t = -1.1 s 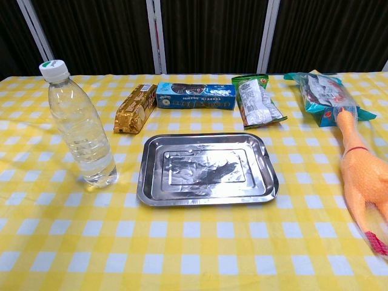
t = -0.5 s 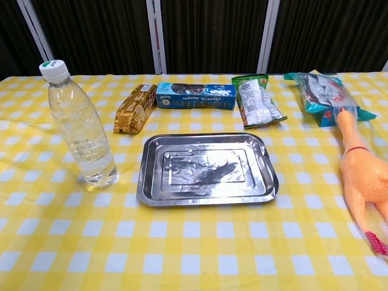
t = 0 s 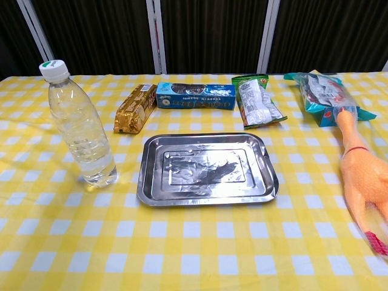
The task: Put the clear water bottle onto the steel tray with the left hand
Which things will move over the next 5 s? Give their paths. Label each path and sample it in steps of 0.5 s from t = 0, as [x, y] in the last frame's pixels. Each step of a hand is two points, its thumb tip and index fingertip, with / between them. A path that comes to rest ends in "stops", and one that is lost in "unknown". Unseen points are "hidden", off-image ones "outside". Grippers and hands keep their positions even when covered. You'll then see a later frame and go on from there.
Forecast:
clear water bottle: [81, 128] [81, 128] [87, 129] [79, 114] [98, 92] [146, 58] [163, 20] [145, 75] [198, 2] [143, 66] [132, 77]
left robot hand: outside [57, 150]/[68, 113] [88, 154]/[96, 125] [90, 140]/[94, 115] [109, 120]/[118, 98] [154, 78]/[159, 59] [170, 24]/[176, 12] [152, 93]/[158, 78] [202, 0]/[200, 0] [150, 85]/[154, 70] [142, 102]/[145, 85]

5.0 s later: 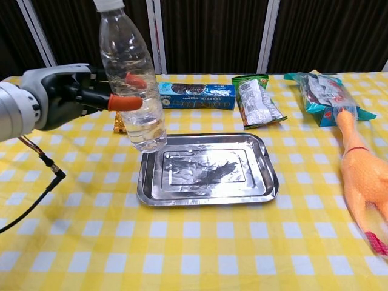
clear water bottle: [132, 77] [223, 90] [137, 75] [86, 63] [152, 70] [92, 68] [189, 97] [211, 109] [207, 126] [198, 129] [200, 133]
left robot hand: [142, 102]/[145, 85] [234, 115]/[230, 96] [147, 101]/[150, 82] [96, 88]/[102, 69] [161, 95]/[163, 76] [102, 94]/[109, 73] [198, 123]/[196, 102] [220, 132]/[214, 111] [215, 148]/[211, 127] [164, 138]/[157, 87] [108, 125]/[114, 71]

